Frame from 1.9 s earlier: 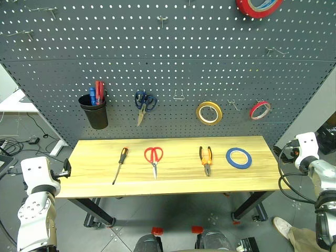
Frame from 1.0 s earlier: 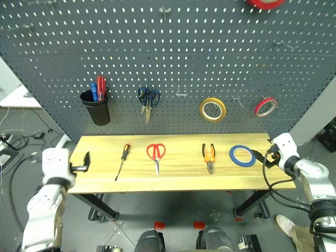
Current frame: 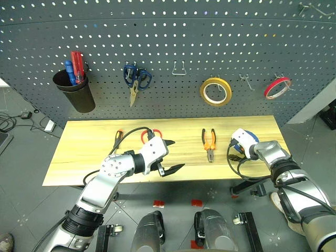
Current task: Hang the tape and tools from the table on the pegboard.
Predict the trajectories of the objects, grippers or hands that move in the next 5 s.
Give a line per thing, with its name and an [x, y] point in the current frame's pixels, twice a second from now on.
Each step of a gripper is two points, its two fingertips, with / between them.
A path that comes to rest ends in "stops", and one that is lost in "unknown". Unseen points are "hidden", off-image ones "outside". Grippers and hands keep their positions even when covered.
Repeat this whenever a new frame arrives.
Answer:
blue tape roll: [246, 142] [251, 137] [258, 118] [259, 97] [250, 92] [241, 88] [240, 89] [241, 88] [239, 88] [241, 88] [243, 89]
orange-handled pliers: [209, 145] [211, 145] [210, 145] [208, 144] [206, 144] [204, 144] [207, 144] [207, 143] [207, 143] [200, 134] [178, 78]
black and orange screwdriver: [116, 148] [118, 147] [117, 148] [115, 149] [113, 150] [110, 152] [113, 150] stops
left gripper: [175, 142]/[185, 164] [177, 134]/[189, 155] [180, 115]/[195, 136] [178, 107]/[193, 128] [164, 120]/[177, 141] [150, 133]/[161, 154] [147, 137]/[157, 159] [148, 142]/[158, 164] [151, 143]/[160, 165] [138, 134]/[153, 152] [127, 116]/[146, 131]
right gripper: [229, 156]/[241, 143] [241, 151]/[247, 143] [245, 132]/[250, 128] [239, 118]/[246, 113] [222, 129]/[232, 122] [205, 140]/[219, 132] [200, 145]/[214, 139] [199, 143]/[215, 142] [204, 146]/[211, 145] [197, 139]/[204, 137] [175, 88]/[183, 85]

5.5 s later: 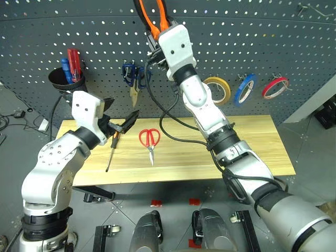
blue tape roll: [245, 90] [252, 88] [258, 85] [258, 84] [256, 84] [254, 84] [257, 84] [254, 85] [250, 87] [247, 86] [246, 86]
orange-handled pliers: [156, 22] [162, 30] [176, 26] [186, 37] [192, 51] [189, 51] [189, 52] [187, 53] [186, 57] [181, 57] [179, 57]
red-handled scissors: [150, 144] [153, 141] [154, 138] [155, 137] [155, 137] [155, 137] [154, 137] [153, 138] [153, 135] [148, 115] [135, 93]
black and orange screwdriver: [113, 148] [116, 144] [117, 140] [117, 139] [117, 139] [117, 140] [116, 140] [116, 141] [116, 143] [113, 145] [112, 146]
left gripper: [115, 98]/[139, 110] [126, 95]/[149, 106] [130, 96]/[152, 107] [133, 101]/[155, 112] [133, 110]/[155, 119] [121, 133]/[147, 134] [129, 142]/[154, 142] [142, 143]/[160, 143] [146, 141]/[151, 141] [140, 124]/[145, 125] [127, 106]/[132, 107]
right gripper: [152, 37]/[163, 33] [160, 43]/[169, 39] [173, 40]/[181, 37] [179, 51]/[193, 48] [180, 83]/[203, 79] [174, 134]/[191, 121] [171, 158]/[184, 140] [171, 159]/[184, 140] [172, 154]/[185, 135] [172, 141]/[188, 118] [171, 125]/[190, 100]

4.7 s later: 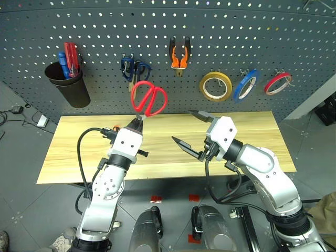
blue tape roll: [246, 86] [246, 86] [244, 85] [245, 83] [250, 79] [247, 77] [241, 78] [234, 84] [228, 88] [224, 90] [224, 93]
orange-handled pliers: [180, 57] [179, 57] [177, 56] [179, 54] [179, 48] [175, 46] [171, 48] [169, 56] [165, 62] [163, 66] [163, 69]
red-handled scissors: [146, 107] [127, 83] [131, 79] [131, 79] [129, 74] [124, 72] [122, 73] [122, 80] [121, 85] [120, 90] [121, 91]
black and orange screwdriver: [112, 146] [112, 146] [111, 146] [111, 144] [110, 141] [104, 136] [94, 126] [63, 81] [41, 53] [30, 41] [48, 66]
left gripper: [138, 118]/[142, 119] [119, 98]/[124, 99] [119, 118]/[143, 119] [99, 136]/[123, 136] [100, 137]/[119, 137] [99, 132]/[112, 132] [93, 120]/[99, 120] [62, 76]/[69, 79] [37, 46]/[46, 47] [21, 26]/[34, 28] [24, 17]/[54, 26]
right gripper: [172, 137]/[188, 111] [171, 118]/[191, 93] [163, 114]/[184, 90] [155, 130]/[175, 114] [145, 134]/[163, 119] [143, 138]/[160, 120] [143, 134]/[157, 109] [142, 124]/[158, 97] [136, 117]/[154, 91] [132, 114]/[152, 87] [132, 115]/[151, 89]

